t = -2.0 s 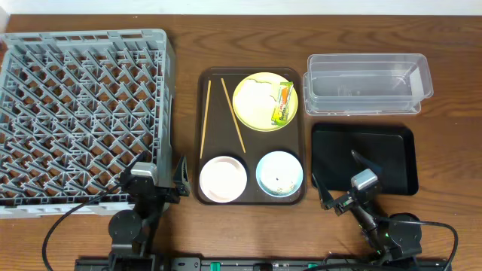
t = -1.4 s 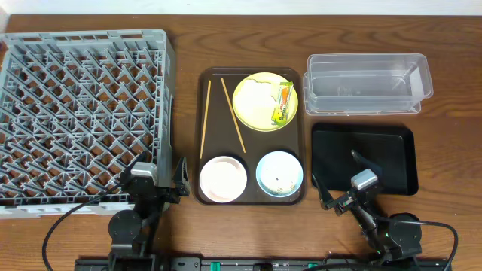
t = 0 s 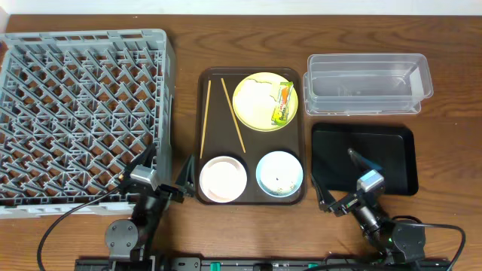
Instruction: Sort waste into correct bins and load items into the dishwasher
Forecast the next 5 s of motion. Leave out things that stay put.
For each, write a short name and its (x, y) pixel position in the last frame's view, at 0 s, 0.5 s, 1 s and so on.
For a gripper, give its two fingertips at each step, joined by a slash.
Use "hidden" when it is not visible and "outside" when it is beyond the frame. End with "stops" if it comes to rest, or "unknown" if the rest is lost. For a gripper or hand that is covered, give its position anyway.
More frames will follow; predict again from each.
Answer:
green and yellow snack wrapper: (282, 103) (282, 103) (282, 103) (282, 103) (282, 103) (283, 102) (285, 96) hidden (344, 96) (348, 98) (348, 98)
left gripper: (154, 145)/(192, 156) (185, 140)/(195, 148) (201, 137)/(199, 142) (208, 137)/(206, 141) (216, 139)/(212, 142) stops
right gripper: (311, 174)/(349, 149) (314, 174)/(324, 158) (307, 154)/(307, 147) (294, 129)/(299, 128) (281, 111)/(293, 111) (279, 102)/(287, 103) (292, 92)/(299, 94) (331, 75)/(337, 82) (301, 82)/(311, 89) (243, 99)/(255, 92) (272, 87)/(278, 84)

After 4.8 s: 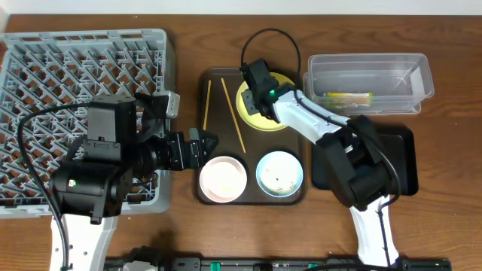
crumpled white napkin: hidden (324, 41) hidden hidden hidden hidden (334, 91) stops
light blue bowl: (279, 174) (279, 174) (279, 174) (279, 174) (282, 175) (285, 176) (288, 175) (317, 163) (341, 151) (349, 144) (352, 141)
rice and food scraps: (279, 176) (279, 176) (279, 176) (279, 176) (282, 177) (285, 178) (288, 178) (321, 170) (349, 164) (356, 165) (359, 166)
right gripper: (250, 102)/(256, 98) (304, 66)/(310, 63) (319, 73)/(322, 65) (291, 123)/(292, 114) (281, 143)/(285, 136) (271, 162)/(277, 157) (264, 177)/(272, 174) (301, 161)/(308, 161) (333, 147)/(339, 150) (347, 142)/(352, 145) (353, 139)/(358, 143)

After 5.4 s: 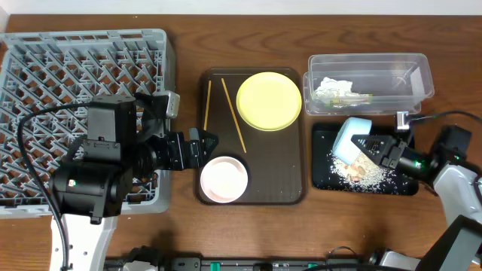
light blue bowl: (351, 141) (334, 140) (301, 143) (282, 154) (283, 159) stops
white cup: (223, 179) (223, 179) (223, 179) (223, 179) (223, 179) (223, 179) (250, 148) (277, 117) (261, 131) (242, 140) (244, 139)
left gripper: (218, 139)/(215, 142) (218, 139)/(215, 142) (218, 139)/(215, 142) (218, 140)/(215, 143) (209, 145)/(205, 148) (160, 160)/(157, 163) (188, 144)/(185, 148) (216, 129)/(212, 133) (234, 133)/(230, 135) (247, 144)/(242, 143) (248, 143)/(243, 143)
right gripper: (351, 139)/(356, 142) (330, 140)/(336, 144) (290, 151)/(296, 153) (264, 165)/(272, 162) (254, 167)/(264, 163) (234, 176)/(243, 174) (264, 145)/(271, 146) (294, 113)/(298, 117) (283, 119)/(287, 124) (262, 125)/(266, 129) (260, 117)/(266, 130)

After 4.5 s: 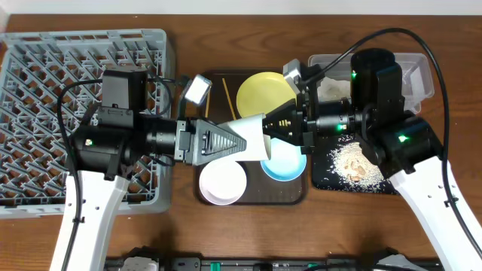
white cup: (242, 140) (244, 139) (245, 138) hidden hidden hidden (145, 141) stops
left gripper: (247, 144)/(242, 143) (248, 143)/(243, 143) (231, 141)/(227, 142) (188, 136)/(185, 142) (146, 131)/(143, 142) (152, 129)/(146, 141) (153, 124)/(151, 137) (161, 142)/(159, 159) stops
right gripper: (262, 125)/(266, 129) (260, 117)/(266, 130) (266, 118)/(272, 134) (282, 131)/(287, 141) (299, 145)/(303, 148) (301, 146)/(304, 149) (304, 147)/(307, 149) (292, 146)/(297, 149) (271, 147)/(276, 149) (270, 145)/(275, 148) (273, 143)/(279, 147)

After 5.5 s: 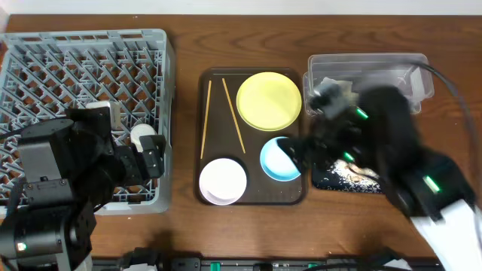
left gripper: (161, 145)/(160, 163) (161, 145)/(160, 163) (161, 145)/(160, 163) (161, 145)/(160, 163) (161, 145)/(160, 163) (177, 137)/(174, 152) (208, 115)/(198, 120) (223, 113)/(211, 115) (233, 117)/(221, 118) (242, 119)/(229, 120) (243, 117)/(230, 119)
right gripper: (277, 142)/(283, 146) (302, 146)/(323, 148) (327, 151)/(363, 150) (347, 154)/(395, 151) stops

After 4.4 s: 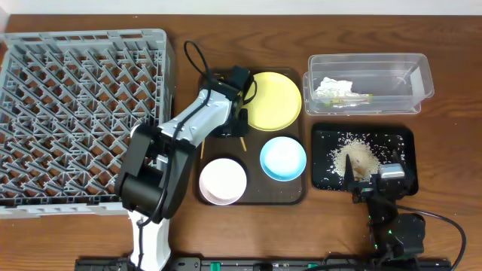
wooden chopstick: (234, 114) (235, 113) (235, 113) (233, 114) (228, 116) (223, 120) (217, 115) (231, 120) (230, 121) (223, 123) (207, 108)
left gripper: (242, 120)/(228, 120) (243, 118)/(230, 119) (244, 118)/(231, 119) (239, 119)/(229, 119) (231, 119)/(224, 118) (227, 120)/(221, 118) (214, 104)/(206, 102) (195, 100)/(186, 100) (224, 117)/(213, 116) (223, 120)/(215, 119) (210, 114)/(204, 114)

